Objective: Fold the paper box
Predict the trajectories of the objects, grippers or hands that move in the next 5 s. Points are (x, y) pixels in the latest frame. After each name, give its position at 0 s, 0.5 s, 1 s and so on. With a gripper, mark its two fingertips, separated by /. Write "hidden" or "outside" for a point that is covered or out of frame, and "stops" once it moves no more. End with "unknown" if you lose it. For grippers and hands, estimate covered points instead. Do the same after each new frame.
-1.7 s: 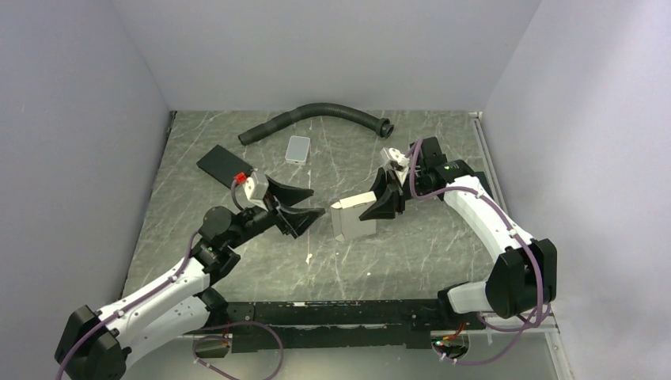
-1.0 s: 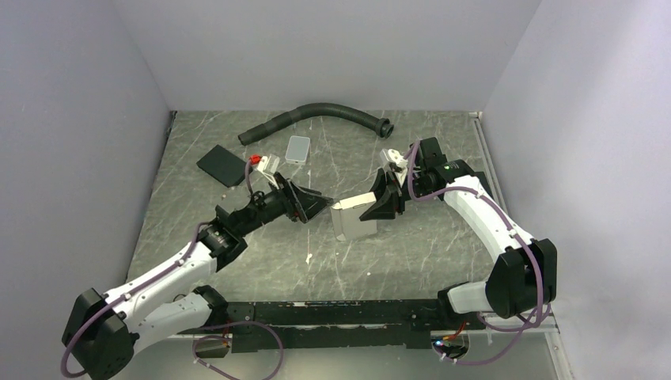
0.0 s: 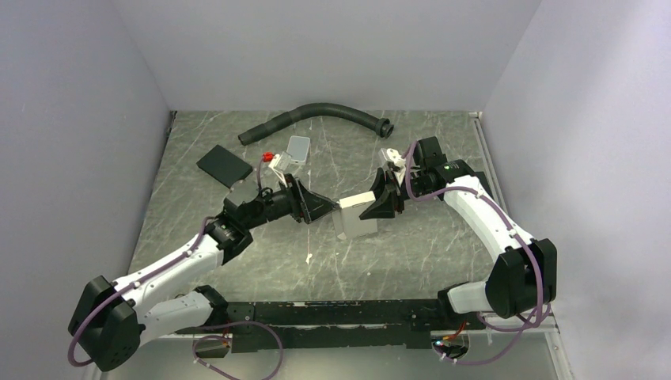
robot's left gripper: (330, 200)/(338, 204) (333, 201)/(338, 204) (335, 204)/(339, 205) (328, 200)/(333, 199) (331, 207)/(334, 205) (334, 207)/(335, 206) (332, 205)/(334, 203) (315, 208)/(321, 206) (310, 208)/(317, 217) (313, 216)/(321, 232) (321, 219)/(329, 238)
robot's right gripper: (360, 216)/(357, 208) (360, 215)/(357, 208) (360, 216)/(358, 208) (359, 217)/(357, 209) (359, 217)/(358, 209) (359, 217)/(358, 209) (356, 215)/(356, 207) (355, 210)/(354, 202) (353, 209)/(352, 202) (353, 206)/(351, 200) (353, 202)/(351, 196)

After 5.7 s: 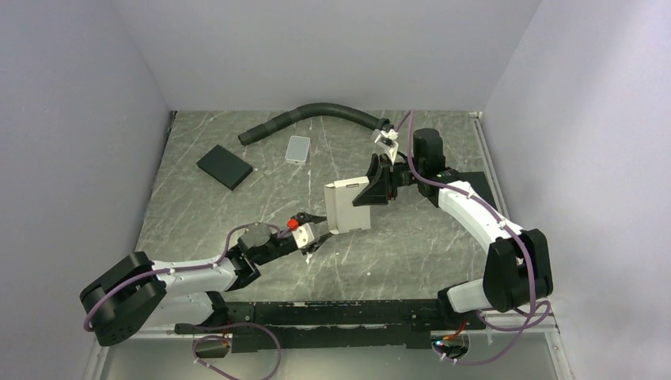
robot's left gripper: (330, 217)/(336, 230) (331, 219)/(336, 230) (330, 220)/(335, 230) (331, 220)/(336, 230) (330, 221)/(336, 229) (331, 221)/(335, 228) (334, 224)/(339, 233) (329, 215)/(337, 230) (316, 220)/(327, 241) (322, 223)/(330, 237) (327, 220)/(334, 232)

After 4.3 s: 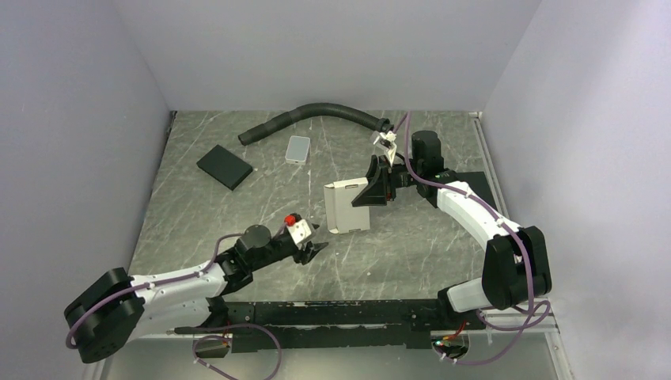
robot's left gripper: (319, 226)/(327, 242) (325, 219)/(333, 233) (329, 221)/(335, 232) (333, 224)/(336, 231) (333, 224)/(336, 230) (334, 225)/(337, 230) (335, 227)/(338, 232) (335, 229)/(338, 235) (336, 231)/(339, 239) (336, 232)/(341, 243) (332, 225)/(344, 241)

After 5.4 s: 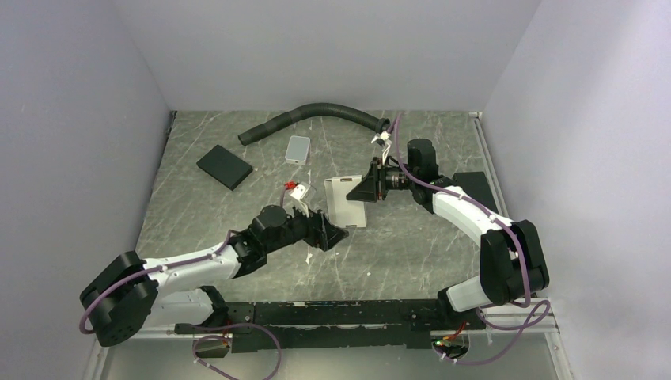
robot's left gripper: (332, 222)/(348, 232) (335, 224)/(348, 230) (338, 223)/(349, 224) (339, 225)/(347, 223) (342, 222)/(346, 218) (345, 222)/(348, 220) (340, 221)/(344, 216) (336, 209)/(340, 204) (306, 204)/(319, 208) (309, 209)/(323, 211) (323, 201)/(332, 202)

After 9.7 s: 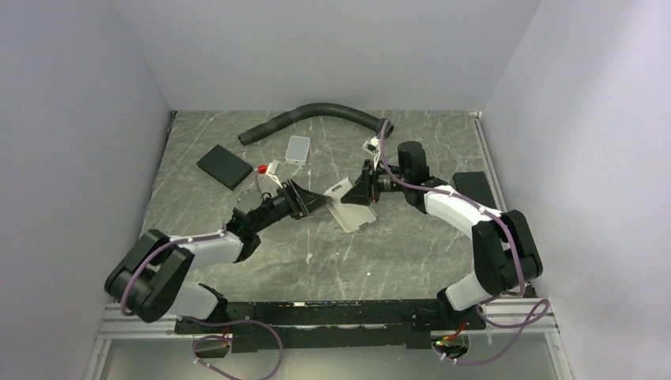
white paper box: (350, 205) (352, 208) (353, 213) (356, 219) (357, 219) (360, 217) (360, 213) (356, 210) (352, 208) (348, 208) (345, 207)
robot's left gripper: (325, 200)/(331, 198) (304, 196)/(312, 209) (310, 214)/(318, 229) (327, 222)/(334, 237) (335, 220)/(340, 231) (337, 219)/(338, 220) (336, 215)/(336, 215) (331, 208)/(331, 208) (328, 204)/(328, 204) (323, 204)/(323, 204) (322, 202)/(322, 202)
robot's right gripper: (340, 200)/(342, 196) (347, 205)/(347, 200) (357, 218)/(354, 210) (360, 225)/(357, 217) (360, 223)/(356, 214) (358, 219)/(355, 211) (354, 213)/(352, 207) (348, 208)/(347, 202) (344, 206)/(344, 200) (339, 206)/(339, 200) (336, 204)/(338, 199)

